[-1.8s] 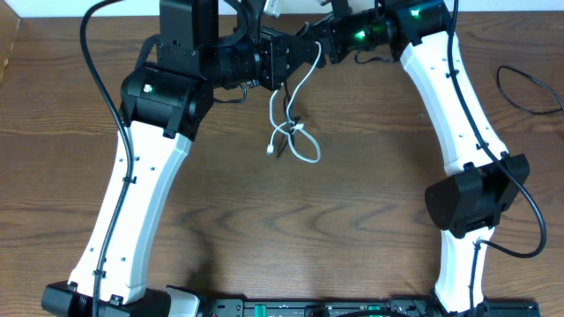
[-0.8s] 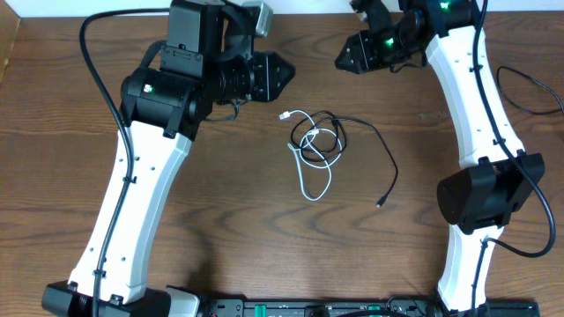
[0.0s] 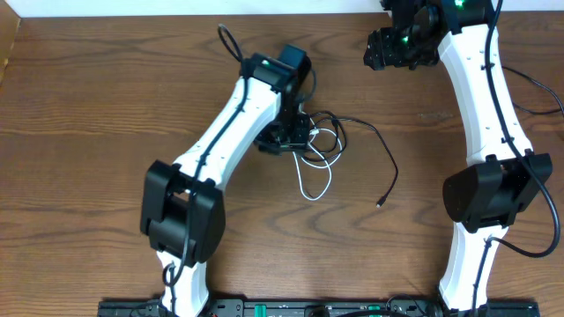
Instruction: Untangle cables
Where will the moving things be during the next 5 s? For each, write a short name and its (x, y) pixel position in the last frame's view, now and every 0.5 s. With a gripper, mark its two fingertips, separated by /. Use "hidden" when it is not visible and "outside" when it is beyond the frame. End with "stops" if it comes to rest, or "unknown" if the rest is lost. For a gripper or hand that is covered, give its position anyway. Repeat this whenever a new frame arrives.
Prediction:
white cable: (313, 151) (313, 151) (305, 137) (280, 97) (275, 86) (245, 104) (216, 128) (217, 128) (218, 128) (216, 128) (204, 123)
black USB cable: (342, 148) (342, 148) (344, 143) (330, 144) (326, 139) (291, 159) (257, 182) (256, 181) (256, 180) (255, 180) (242, 182)
robot's left gripper: (280, 153)/(303, 154) (296, 154)/(301, 155) (300, 102)/(301, 102) (295, 32)/(297, 32) outside outside outside stops
robot's right gripper: (366, 60)/(394, 57) (367, 62)/(394, 59) (349, 76)/(372, 74) (311, 92)/(333, 87) (308, 94)/(329, 88) (308, 93)/(329, 88) (295, 113)/(310, 101) (259, 134)/(268, 115) (244, 158)/(241, 142) (233, 170)/(228, 155) (228, 165)/(228, 163)

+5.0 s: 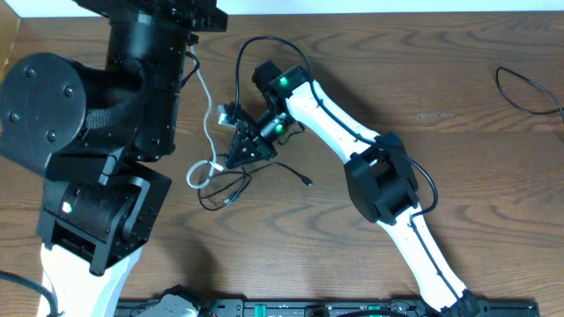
white cable: (204, 123) (238, 74) (253, 53) (269, 43) (213, 59) (267, 67) (302, 57) (269, 70) (279, 68) (294, 73) (355, 61)
black USB cable: (242, 182) (273, 147) (318, 134) (357, 126) (370, 122) stops
robot's left gripper: outside outside outside outside outside outside outside outside outside outside (230, 8)/outside
robot's right gripper: (228, 165)/(228, 163) (286, 125)/(286, 125) (355, 116)/(355, 116) (372, 113)/(372, 113) (387, 108)/(388, 108) (328, 81)/(351, 68) (319, 75)/(332, 43) (304, 84)/(309, 47) (271, 79)/(275, 47) (277, 61)/(277, 61) (349, 18)/(349, 18)

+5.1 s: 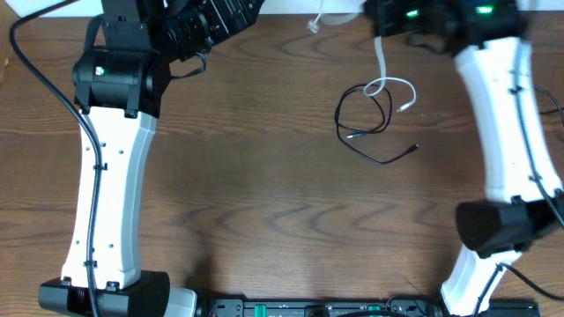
white cable: (370, 58) (445, 70) (520, 81) (538, 110) (539, 115) stops
looped black cable: (530, 94) (530, 94) (530, 94) (530, 101) (529, 106) stops
robot's left gripper: (225, 14)/outside (217, 19)/(258, 4) (217, 19)/(258, 4) (217, 22)/(258, 7) (217, 23)/(258, 8) (216, 21)/(259, 11) (216, 25)/(259, 15) (216, 28)/(259, 18) (216, 31)/(259, 21) (217, 37)/(259, 27) (217, 37)/(259, 27)
robot's right gripper: (376, 3)/(376, 3) outside outside outside (489, 40)/(505, 35) (371, 74)/(374, 49) (348, 94)/(349, 67) (340, 97)/(348, 79) (339, 113)/(361, 103) (340, 127)/(361, 120) (333, 126)/(347, 120)

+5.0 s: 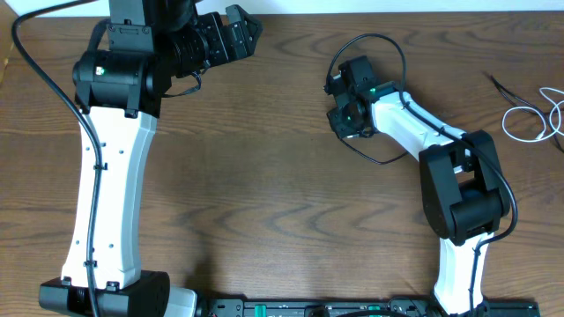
white cable: (539, 116) (539, 116) (539, 116) (540, 122) (542, 136) stops
black USB cable: (370, 122) (377, 124) (384, 125) (407, 55) hidden (561, 106) (561, 106) hidden hidden hidden hidden
looped black cable: (529, 107) (529, 107) (529, 107) hidden (523, 121) stops
robot's right gripper: (333, 126)/(347, 120) (343, 127)/(344, 127) (364, 108)/(364, 108) (554, 3)/(554, 3) outside outside (451, 75)/(480, 77) (438, 87)/(489, 73) (450, 98)/(508, 80) (466, 95)/(537, 81) (457, 140)/(524, 133)

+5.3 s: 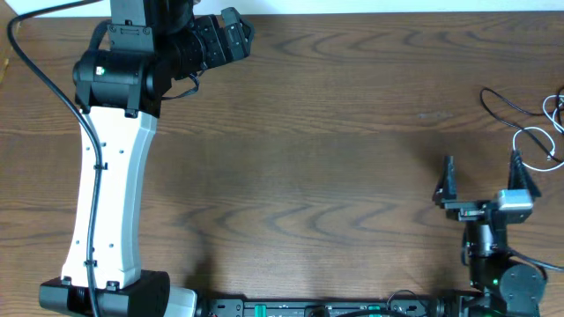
robot's left gripper: (207, 41)/(251, 29) (207, 41)/(251, 29) (207, 42)/(251, 30) (206, 42)/(251, 30) (169, 51)/(219, 38) (119, 69)/(175, 57) (149, 144)/(199, 143) (159, 173)/(207, 175) (160, 178)/(208, 181) stops
robot's right gripper: (447, 155)/(508, 151) (433, 170)/(486, 169) (429, 176)/(479, 176) stops

